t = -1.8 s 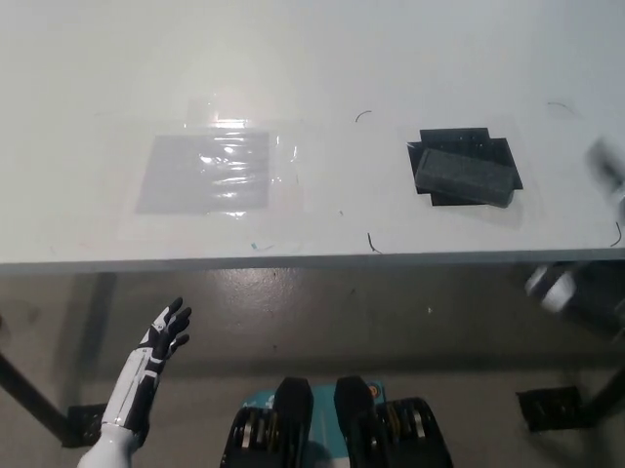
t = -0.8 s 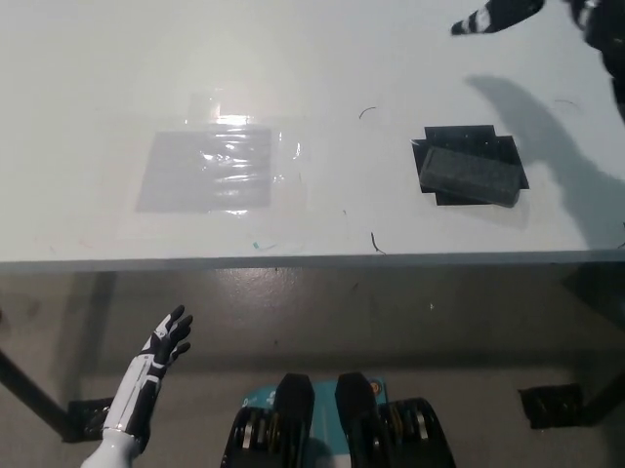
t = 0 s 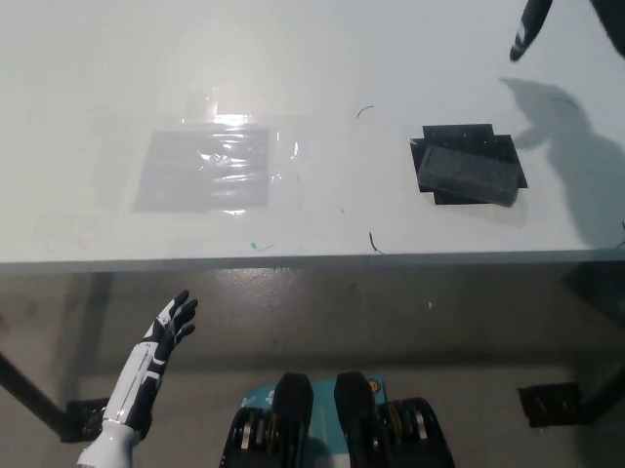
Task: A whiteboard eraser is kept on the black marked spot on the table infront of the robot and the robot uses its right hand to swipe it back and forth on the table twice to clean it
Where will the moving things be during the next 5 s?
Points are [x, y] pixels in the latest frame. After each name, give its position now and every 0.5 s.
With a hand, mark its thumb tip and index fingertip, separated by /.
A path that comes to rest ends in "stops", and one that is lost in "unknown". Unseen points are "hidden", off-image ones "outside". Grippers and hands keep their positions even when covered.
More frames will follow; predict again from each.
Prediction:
dark grey whiteboard eraser: [469, 176] [469, 176] [469, 176] [469, 176] [469, 176] [469, 176] [469, 176] [473, 172] [487, 157] [513, 152] [453, 143]
left robot hand: [192, 328]/[186, 292] [194, 324]/[188, 289] [194, 324]/[188, 289] [192, 321]/[186, 287] [192, 321]/[186, 287] [192, 319]/[186, 285] [192, 316]/[187, 282] [193, 314]/[187, 279] [190, 310]/[185, 276] [192, 308]/[187, 274] [195, 309]/[191, 274]
right robot hand: [514, 58]/[503, 0] [508, 76]/[493, 0] [494, 128]/[478, 62] [501, 170]/[486, 109] [503, 210]/[491, 139] [493, 217]/[484, 145] [480, 216]/[470, 148] [476, 194]/[468, 141] [483, 174]/[489, 118] [513, 169]/[514, 110] [451, 159]/[449, 109]

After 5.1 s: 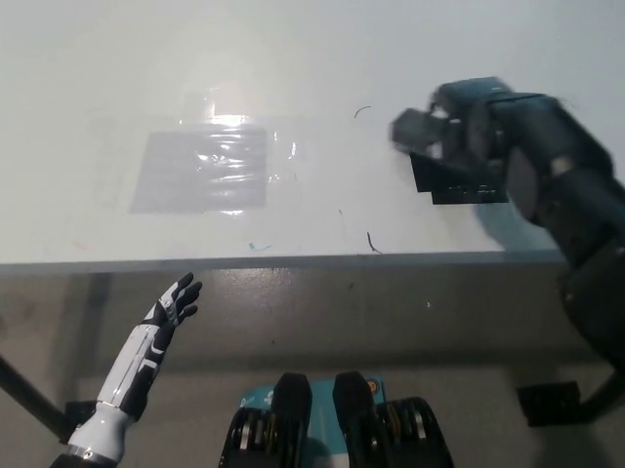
dark grey whiteboard eraser: [436, 140] [289, 164] [355, 156] [448, 154] [538, 157] [621, 153] hidden [483, 188] [498, 192] [528, 183] [520, 141]
left robot hand: [195, 309]/[191, 274] [181, 298]/[173, 263] [173, 293]/[164, 259] [166, 290]/[158, 256] [162, 290]/[154, 255] stops
right robot hand: [434, 156]/[432, 109] [291, 184]/[277, 137] [356, 175]/[342, 130] [454, 171]/[443, 128] [549, 174]/[539, 131] [623, 176]/[623, 133] outside [457, 181]/[447, 146] [476, 179]/[464, 148] [504, 167]/[493, 126] [500, 98]/[496, 31]

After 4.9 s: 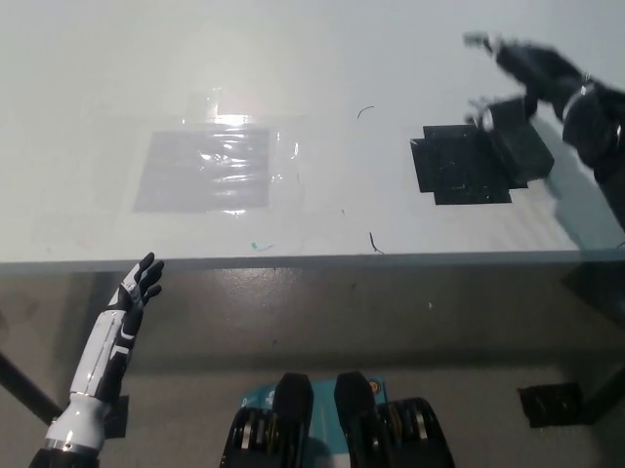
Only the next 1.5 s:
left robot hand: [160, 289]/[152, 254] [161, 292]/[153, 257] [163, 295]/[156, 260] [174, 304]/[167, 269]
right robot hand: [474, 121]/[468, 39] [607, 5]/[610, 0] [568, 0]/[623, 0] [468, 368]/[512, 222]

